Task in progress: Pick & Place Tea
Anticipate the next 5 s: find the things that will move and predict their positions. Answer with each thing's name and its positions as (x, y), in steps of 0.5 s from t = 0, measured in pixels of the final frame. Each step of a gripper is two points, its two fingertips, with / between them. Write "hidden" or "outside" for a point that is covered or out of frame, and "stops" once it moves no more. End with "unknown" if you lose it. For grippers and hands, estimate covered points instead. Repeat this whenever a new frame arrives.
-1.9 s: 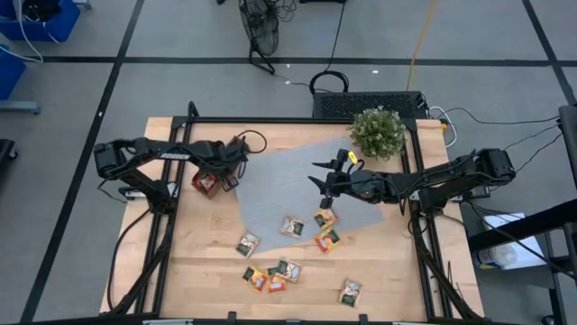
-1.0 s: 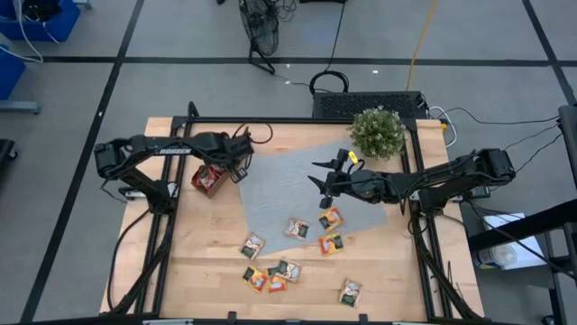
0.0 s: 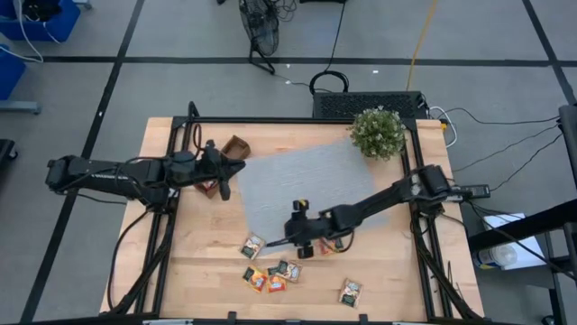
beige tea packet: hidden hidden hidden hidden hidden hidden (307, 229) (306, 228) (305, 228) (298, 222) (286, 214)
beige tea packet: (252, 246) (252, 247) (265, 255) (265, 255) (264, 255) (262, 254) (261, 254) (261, 254) (261, 253) (261, 251) (261, 248)
robot's right gripper: (287, 235)/(286, 224) (292, 249)/(291, 240) (304, 241)/(305, 233) (311, 234)/(315, 227) (309, 237)/(313, 230) (291, 254)/(292, 246) (305, 241)/(305, 233) (308, 240)/(309, 233) (299, 243)/(300, 235) (304, 239)/(305, 233) (298, 231)/(298, 231)

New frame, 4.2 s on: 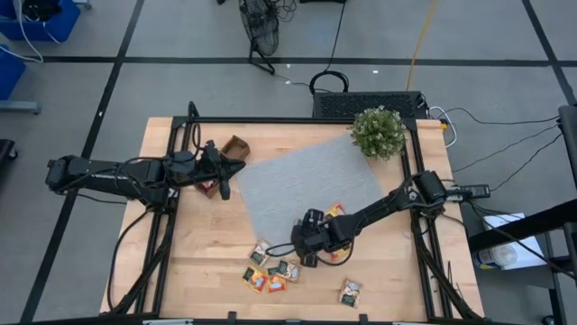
beige tea packet: (305, 227) (293, 219) (281, 210) (265, 182) (263, 160) (263, 159) (263, 159) (263, 157) (261, 160) (261, 168) (264, 176)
robot's left gripper: (246, 162)/(247, 164) (246, 162)/(247, 164) (246, 162)/(247, 164) (247, 159)/(248, 161) (258, 161)/(259, 162) (263, 161)/(264, 163) (255, 151)/(260, 156) (251, 146)/(259, 155) (251, 147)/(259, 155) (256, 153)/(257, 153) (242, 145)/(242, 145)
robot's right gripper: (300, 243)/(301, 235) (305, 238)/(306, 237) (287, 215)/(287, 215) (268, 178)/(268, 178) (265, 165)/(265, 165) (265, 166)/(265, 166) (267, 163)/(267, 163) (268, 161)/(268, 161) (263, 167)/(263, 167) (264, 169)/(264, 168) (264, 172)/(265, 168)

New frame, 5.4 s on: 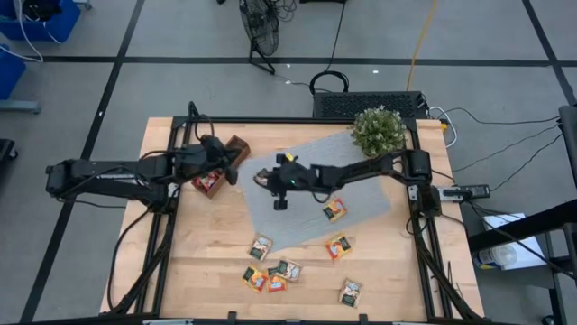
beige tea packet: (264, 179) (266, 179) (269, 180) (261, 175) (261, 170) (261, 165) (260, 166) (259, 167) hidden (222, 162) (222, 163)
robot's left gripper: (242, 149)/(243, 150) (247, 151)/(248, 153) (247, 151)/(249, 153) (248, 153)/(250, 155) (249, 154)/(251, 156) (252, 156)/(257, 161) (261, 158)/(264, 161) (260, 161)/(260, 161) (247, 152)/(247, 152) (227, 153)/(227, 153) (221, 158)/(221, 158)
robot's right gripper: (262, 186)/(263, 179) (269, 189)/(267, 177) (269, 186)/(269, 183) (263, 183)/(263, 183) (261, 177)/(261, 177) (259, 173)/(259, 173) (258, 174)/(258, 174) (258, 174)/(258, 174) (263, 180)/(263, 178) stops

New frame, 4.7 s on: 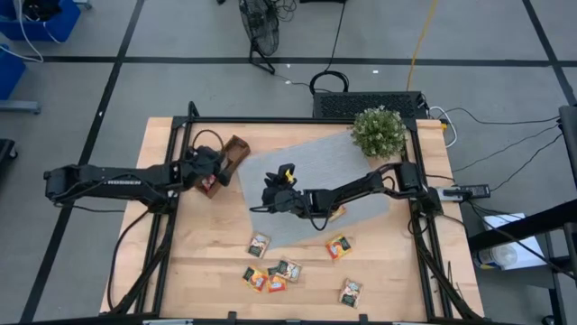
robot's left gripper: (224, 156)/(224, 156) (220, 160)/(220, 160) (218, 155)/(222, 158) (232, 150)/(237, 156) (242, 156)/(245, 162) stops
robot's right gripper: (265, 177)/(266, 173) (264, 178)/(265, 174) (264, 178)/(265, 174) (263, 186)/(264, 181) (273, 236)/(272, 231) (321, 295)/(316, 283) (360, 315)/(359, 299) (341, 322)/(339, 310) (342, 302)/(339, 291) (356, 292)/(356, 281) (327, 265)/(329, 255)

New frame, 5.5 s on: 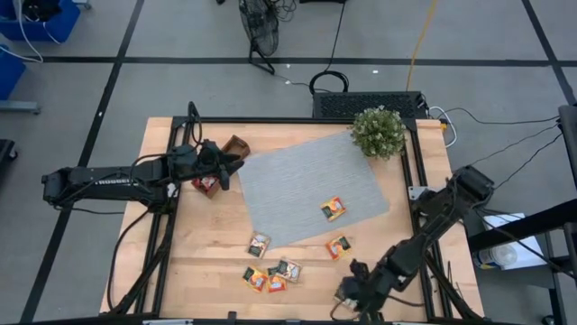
beige tea packet: (346, 295) (346, 295) hidden hidden (336, 288) (318, 272) (317, 272) (314, 271) hidden (282, 215) (279, 196)
robot's right gripper: (353, 312)/(351, 304) (360, 321)/(359, 313) (345, 308)/(344, 303) (349, 323)/(348, 321) (343, 297)/(343, 297) (315, 284)/(315, 284) (316, 276)/(316, 267) (320, 275)/(320, 259) (324, 271)/(324, 265) (300, 242)/(300, 240) (274, 189)/(275, 188)

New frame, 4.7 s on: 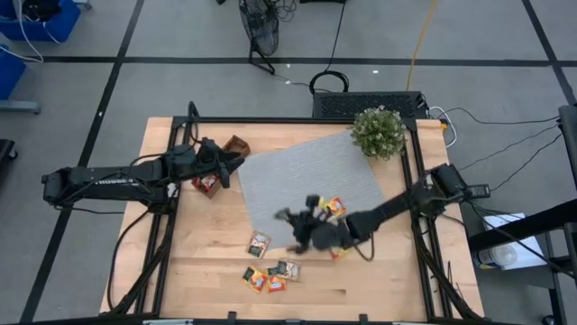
beige tea packet: (282, 215) (276, 183) (275, 169) (274, 167) (274, 166) (274, 165) (270, 161) (253, 159) (227, 161) (222, 162) (222, 162)
robot's left gripper: (242, 153)/(246, 159) (243, 150)/(247, 155) (257, 154)/(260, 160) (266, 161)/(269, 172) (274, 160)/(277, 171) (275, 163)/(276, 165) (273, 159)/(273, 159) (250, 149)/(250, 149) (229, 153)/(229, 153) (222, 158)/(222, 158) (223, 162)/(224, 162)
robot's right gripper: (285, 218)/(285, 218) (274, 178)/(274, 178) (274, 174)/(274, 173) (275, 169)/(275, 168) (274, 168)/(275, 167) (275, 169)/(275, 168) (275, 172)/(276, 169) (274, 190)/(276, 178) stops

